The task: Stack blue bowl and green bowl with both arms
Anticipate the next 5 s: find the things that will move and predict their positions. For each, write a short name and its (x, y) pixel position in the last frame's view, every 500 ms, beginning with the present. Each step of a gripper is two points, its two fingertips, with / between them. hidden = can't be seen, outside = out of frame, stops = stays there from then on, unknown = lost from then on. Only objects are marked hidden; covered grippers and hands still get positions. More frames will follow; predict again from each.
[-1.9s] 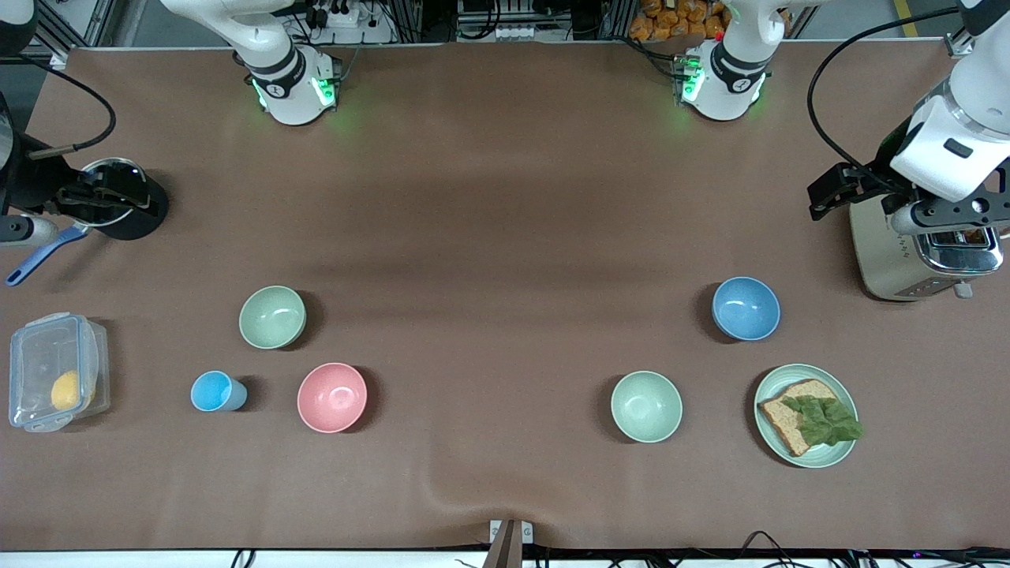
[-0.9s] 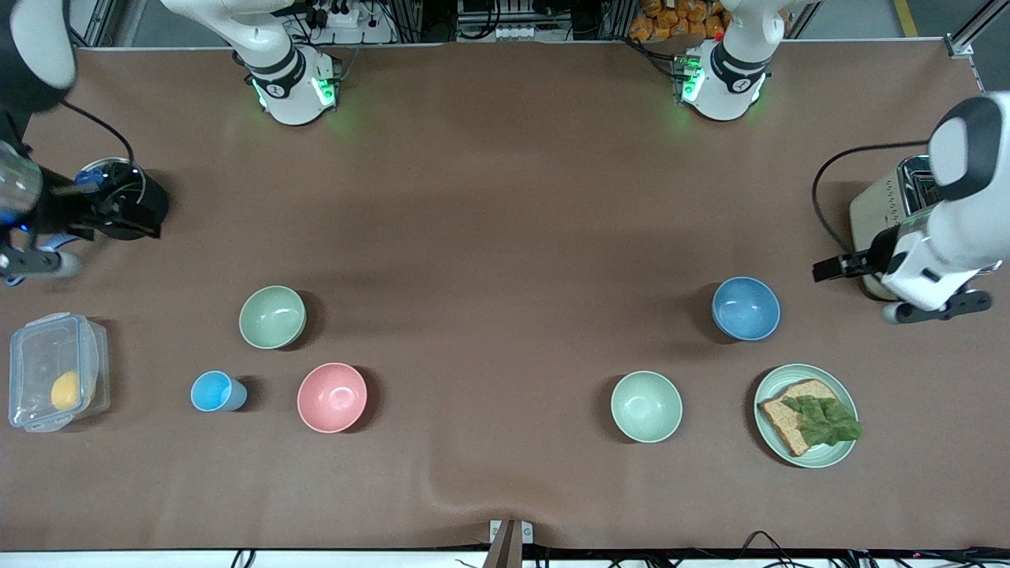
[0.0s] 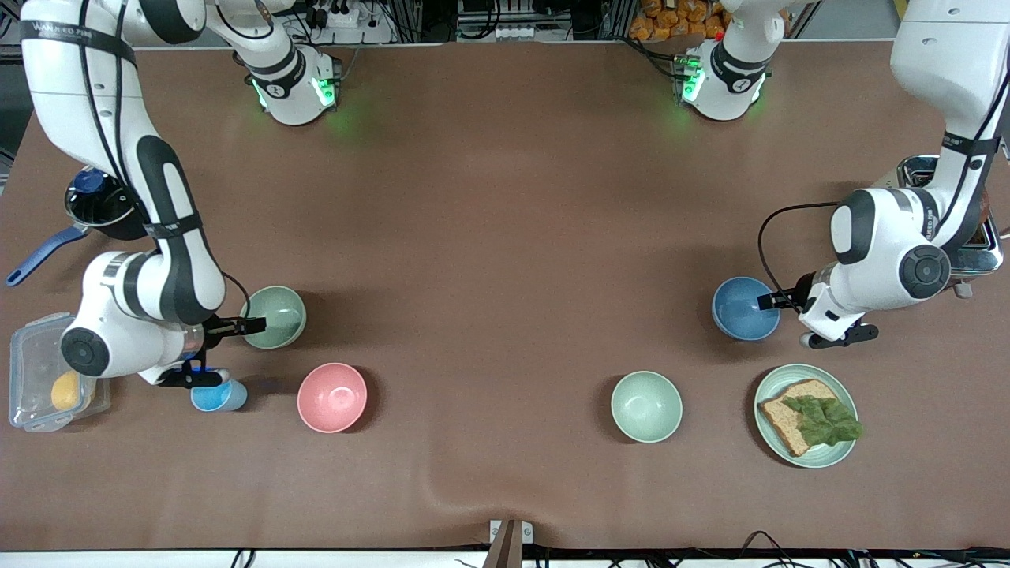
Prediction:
green bowl: (273, 317) (274, 317) (284, 320) (315, 321) (381, 318) (448, 316) (494, 314) stops
blue bowl: (745, 308) (745, 308) (745, 310) (736, 311) (708, 308) (680, 305) (648, 303) (605, 304) (579, 310) (555, 312) (537, 310)
robot's left gripper: (761, 305)/(793, 299) (758, 306)/(784, 301) (770, 305)/(773, 305) (779, 316)/(780, 315) (773, 320)/(775, 319) (721, 309)/(723, 309) (687, 299)/(689, 299) (646, 296)/(648, 296) (601, 309)/(603, 308) (585, 307)/(587, 306) (565, 305)/(566, 305)
robot's right gripper: (223, 323)/(263, 322) (242, 319)/(269, 318) (256, 319)/(258, 318) (292, 326)/(294, 325) (400, 307)/(402, 307) (470, 304)/(471, 303) (449, 317)/(475, 309) (438, 317)/(474, 324) (443, 314)/(473, 334) (442, 319)/(471, 341) (439, 326)/(468, 349)

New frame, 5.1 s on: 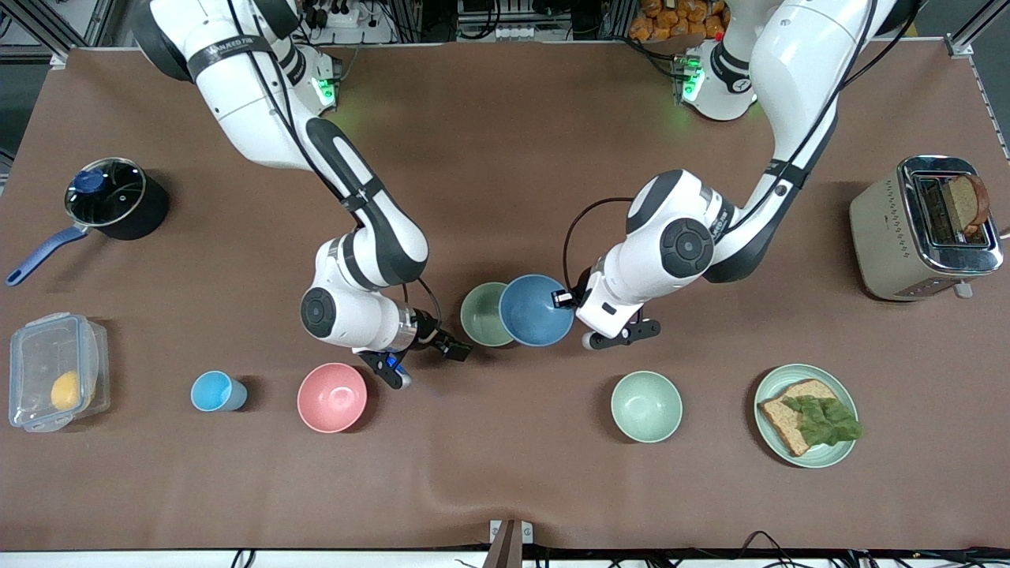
blue bowl: (537, 311) (516, 311) (509, 311) (501, 313) (496, 316) stops
robot's left gripper: (564, 305)/(566, 305) (543, 306)/(545, 305) (537, 305)/(538, 304) (529, 306)/(531, 306) (524, 309)/(525, 309) (514, 312)/(524, 309) (510, 324)/(549, 310) (634, 317)/(682, 295) (766, 277)/(826, 259) (791, 248)/(855, 239) (817, 214)/(885, 216)
robot's right gripper: (441, 326)/(470, 349) (443, 330)/(472, 353) (440, 332)/(469, 355) (440, 332)/(468, 356) (443, 329)/(471, 355) (447, 327)/(472, 356) (451, 325)/(476, 354) (441, 333)/(468, 360) (382, 337)/(417, 353) (254, 304)/(302, 307) (137, 277)/(190, 270)

